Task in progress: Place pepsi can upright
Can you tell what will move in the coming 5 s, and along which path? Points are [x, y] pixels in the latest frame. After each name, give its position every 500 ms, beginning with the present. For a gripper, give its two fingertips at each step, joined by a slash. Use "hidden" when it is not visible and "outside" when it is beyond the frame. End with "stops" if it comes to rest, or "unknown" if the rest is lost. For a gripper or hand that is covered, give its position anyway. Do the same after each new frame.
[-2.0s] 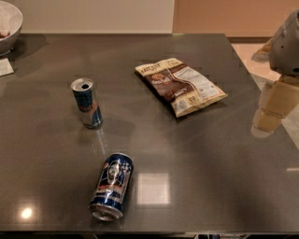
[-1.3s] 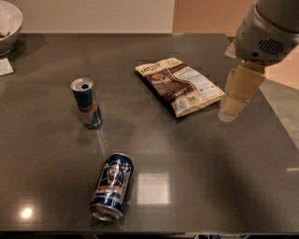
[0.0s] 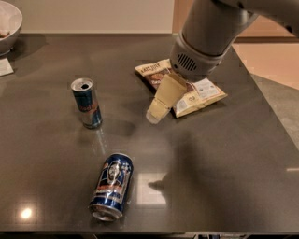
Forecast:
robot gripper: [152, 120]/[180, 70] [142, 124]/[174, 77] [132, 128]/[167, 85] [127, 130]/[167, 86] [112, 138]/[164, 92] [98, 144]/[168, 104] [87, 149]/[167, 117] [76, 154]/[162, 133] [70, 158]/[159, 142] [66, 162]/[156, 148] [63, 166]/[154, 155]

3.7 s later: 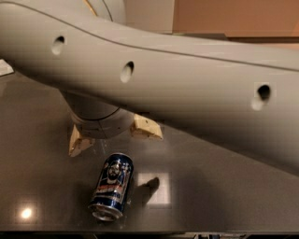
blue pepsi can: [112, 187] [112, 187] [112, 187] [112, 187] [112, 187] [112, 186] [114, 184] [114, 179] [113, 169] [113, 158] [117, 148]
robot gripper: [72, 155]/[160, 138] [68, 159]/[158, 144] [65, 163]/[155, 150] [66, 168]/[153, 158] [75, 174]/[152, 170] [83, 177]/[149, 179] [90, 176]/[142, 181] [94, 172]/[136, 176] [93, 163]/[132, 161] [91, 154]/[129, 146] [95, 147]/[128, 129]

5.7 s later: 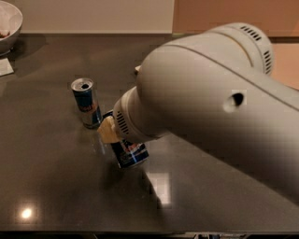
blue pepsi can: [125, 137] [128, 130] [130, 127] [128, 126] [127, 126] [129, 124] [131, 123] [134, 127] [137, 132] [139, 136] [141, 138]
robot gripper: [101, 134]/[130, 117] [105, 127]/[132, 109] [108, 123]/[134, 106] [107, 122]/[133, 105] [108, 122]/[133, 105] [111, 122]/[134, 105] [114, 124]/[135, 105] [118, 129]/[139, 109] [121, 134]/[142, 114] [124, 138]/[146, 118] [126, 141]/[148, 120]

